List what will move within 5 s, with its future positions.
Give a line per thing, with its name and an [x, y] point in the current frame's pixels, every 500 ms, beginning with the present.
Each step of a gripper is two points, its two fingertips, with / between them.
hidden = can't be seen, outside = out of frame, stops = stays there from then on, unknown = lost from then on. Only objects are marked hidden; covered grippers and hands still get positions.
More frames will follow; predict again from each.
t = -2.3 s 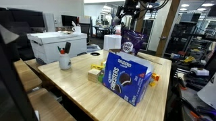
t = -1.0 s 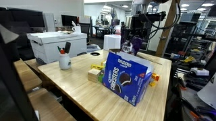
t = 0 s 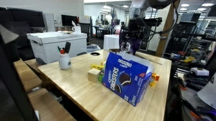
purple Mini Eggs bag: [129, 46] [128, 46] [128, 46] [127, 44] [125, 38] [123, 33] [127, 28] [134, 29] [139, 34] [141, 39] [141, 40]
gripper: [136, 47]/[125, 48] [134, 49]/[125, 50] [130, 51]/[127, 51] [128, 50]/[127, 50] [125, 42]/[125, 42] [125, 30]/[124, 30] [128, 26]/[128, 26] [135, 28]/[135, 28] [141, 32]/[141, 32] [144, 38]/[143, 38] [143, 40]/[143, 40]

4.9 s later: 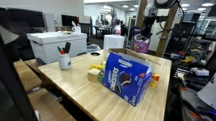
purple Mini Eggs bag: [141, 40] [141, 41] [140, 43] [140, 45] stops
gripper: [143, 40]/[143, 40] [142, 41]/[142, 41] [142, 43]/[142, 43] [142, 45]/[142, 45] [142, 39]/[138, 40] [143, 31]/[136, 30] [140, 33]/[132, 33] [138, 41]/[130, 41] [136, 47]/[131, 47] [133, 48]/[133, 48] [134, 51]/[134, 51]

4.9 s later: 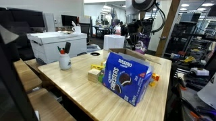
brown cardboard box: [128, 59] [128, 59] [127, 59] [126, 61] stops
plain wooden cube: [94, 75] [94, 75] [94, 76] [92, 77] [91, 78] stops
yellow toy brick: [98, 68] [98, 68] [97, 68] [94, 68] [91, 68] stops
wooden block with colored print: [106, 65] [106, 65] [105, 65] [102, 65] [100, 65] stops
gripper: [134, 50]/[134, 51] [134, 52]/[134, 52] [133, 52]/[133, 52] [132, 53]/[132, 54] [131, 55]/[131, 55] [128, 50]/[128, 50] [125, 47]/[124, 48] [121, 44]/[121, 44] [123, 47]/[123, 47] [127, 54]/[127, 54] [127, 53]/[126, 53]

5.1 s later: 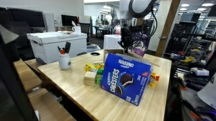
gripper: [126, 53]/[126, 53] [123, 51]/[123, 51] [120, 51]/[119, 51] [117, 47]/[117, 47] [115, 45]/[114, 45] [119, 44]/[119, 44] [120, 47]/[120, 47] [126, 41]/[123, 42] [135, 36]/[128, 37] [138, 33]/[131, 34] [139, 33]/[132, 34]

